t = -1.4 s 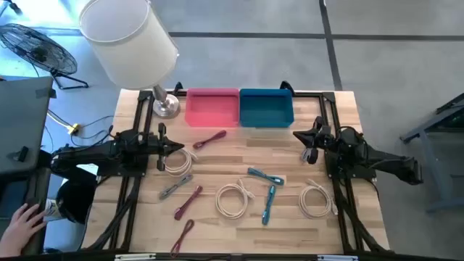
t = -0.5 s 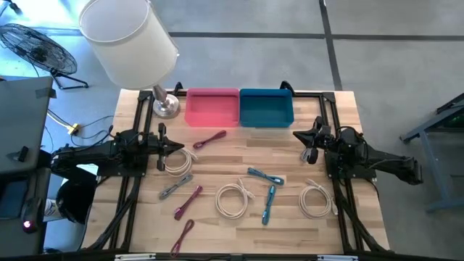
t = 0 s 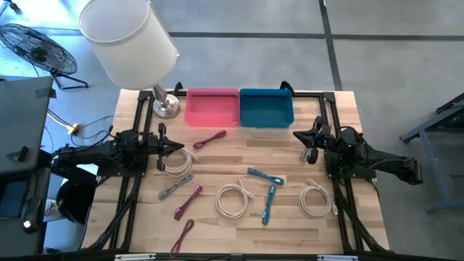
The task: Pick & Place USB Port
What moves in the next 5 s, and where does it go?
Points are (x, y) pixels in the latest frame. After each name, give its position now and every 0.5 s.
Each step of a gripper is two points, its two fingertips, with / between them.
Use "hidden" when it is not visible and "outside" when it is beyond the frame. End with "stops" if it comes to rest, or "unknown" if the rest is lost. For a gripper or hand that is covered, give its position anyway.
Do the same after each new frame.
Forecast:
robot's left gripper: (184, 147)/(184, 147) (184, 147)/(184, 147) (184, 147)/(184, 147) (184, 147)/(184, 147) (184, 147)/(184, 147) (184, 142)/(184, 142) (183, 137)/(183, 137) (184, 148)/(184, 148) (182, 144)/(182, 150) (178, 143)/(178, 150) (177, 144)/(177, 150)
robot's right gripper: (293, 133)/(293, 133) (293, 133)/(293, 133) (293, 133)/(293, 133) (293, 138)/(293, 138) (296, 145)/(296, 145) (290, 138)/(290, 134) (275, 138)/(276, 129) (268, 133)/(271, 124) (267, 135)/(270, 124) (265, 141)/(266, 129) (263, 161)/(264, 151)

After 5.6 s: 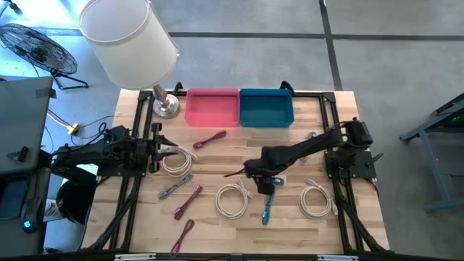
blue bundled USB cable: (265, 176) (265, 176) (266, 159) (267, 138) (268, 118) (269, 102) (258, 106) (251, 109) stops
robot's left gripper: (178, 147)/(178, 154) (177, 152)/(176, 158) (177, 153)/(176, 160) (177, 153)/(176, 160) (178, 154)/(176, 160) stops
robot's right gripper: (262, 179)/(263, 169) (260, 179)/(261, 173) (259, 166)/(259, 166) (261, 143)/(261, 143) (263, 101)/(263, 101) (266, 97)/(266, 97) (266, 99)/(269, 93) (273, 104)/(277, 96) (274, 142)/(278, 134) (274, 167)/(277, 159) (266, 193)/(263, 185)

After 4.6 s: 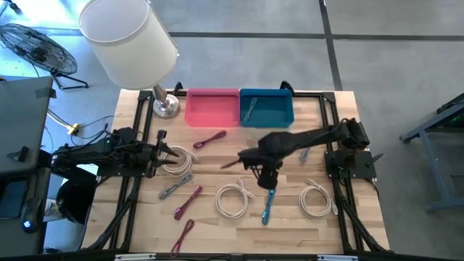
blue bundled USB cable: (269, 204) (269, 204) (269, 204) (269, 204) (269, 204) (269, 204) (269, 204) (269, 204) hidden (260, 162) (260, 124)
robot's left gripper: (179, 158)/(178, 163) (180, 155)/(179, 161) (182, 145)/(181, 151) stops
robot's right gripper: (271, 172)/(273, 164) (267, 194)/(263, 187) (277, 200)/(274, 195) (271, 209)/(268, 203) (274, 212)/(267, 203) (275, 206)/(267, 199) (274, 205)/(266, 198) (274, 207)/(266, 200) (264, 194)/(263, 193) (263, 167)/(263, 166) (262, 115)/(262, 114)

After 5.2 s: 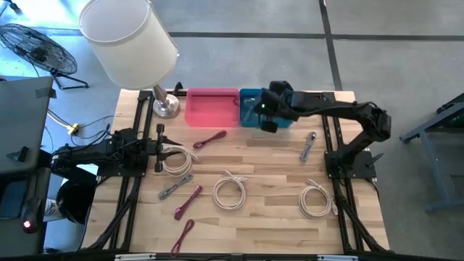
blue bundled USB cable: (261, 105) (260, 111) (260, 116) stops
white coiled cable: (316, 200) (316, 200) (316, 200) (316, 200) (316, 200) (316, 200) (316, 200) (316, 200) (314, 196) (301, 187) (272, 171)
robot's left gripper: (182, 146)/(182, 152) (183, 146)/(182, 152) (183, 145)/(182, 151) (183, 149)/(182, 155) (183, 152)/(182, 158) (183, 152)/(182, 158) (182, 156)/(181, 161) (182, 156)/(181, 161) (182, 154)/(181, 160) (180, 150)/(179, 156) (183, 146)/(182, 153)
robot's right gripper: (264, 106)/(264, 105) (266, 103)/(268, 98) (279, 116)/(282, 110) (281, 159)/(284, 152) (290, 191)/(296, 184) (298, 206)/(304, 198) (302, 207)/(309, 200) (304, 210)/(310, 203) (305, 207)/(306, 206) (295, 197)/(296, 196) (263, 186)/(264, 185)

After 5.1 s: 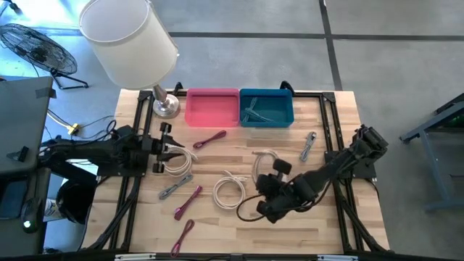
white coiled cable: (266, 167) (260, 159) (257, 162) (253, 165) (243, 169) (234, 172) (227, 175) (221, 177) (218, 169) (218, 161) (214, 143)
robot's left gripper: (185, 148)/(184, 155) (209, 148)/(208, 154) (220, 143)/(218, 149) (221, 137)/(219, 145) (221, 140)/(216, 156) (221, 152)/(213, 166) (218, 159)/(209, 171) (217, 159)/(208, 172) (221, 151)/(215, 163) (222, 147)/(222, 149) (220, 128)/(220, 130)
robot's right gripper: (260, 183)/(261, 181) (255, 174)/(255, 173) (254, 176)/(254, 174) (253, 184)/(253, 182) (248, 185)/(248, 183) (239, 199)/(239, 197) (234, 204)/(233, 202) (228, 192)/(227, 190) (225, 183)/(224, 181) (223, 175)/(222, 172) (228, 161)/(227, 154)

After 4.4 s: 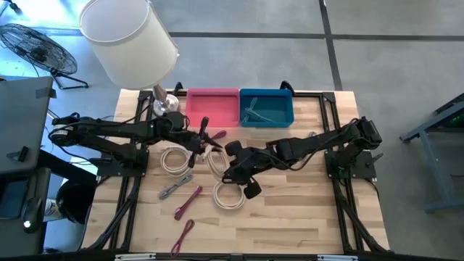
white coiled cable: (219, 165) (215, 146) (211, 128) (207, 109) (211, 107) stops
robot's left gripper: (223, 148)/(222, 150) (220, 132)/(220, 133) (211, 111)/(211, 113) (203, 100)/(204, 101) (205, 95)/(206, 97) (205, 92)/(208, 99) (206, 92)/(210, 101) (206, 94)/(209, 104) (210, 97)/(213, 106) (223, 122)/(221, 132) (212, 158)/(207, 168)
robot's right gripper: (224, 176)/(223, 175) (226, 166)/(225, 158) (241, 148)/(242, 141) (245, 147)/(247, 141) (247, 148)/(249, 141) (247, 150)/(248, 143) (247, 150)/(248, 143) (247, 151)/(248, 144) (247, 152)/(248, 145) (249, 154)/(250, 147) (258, 158)/(259, 151)

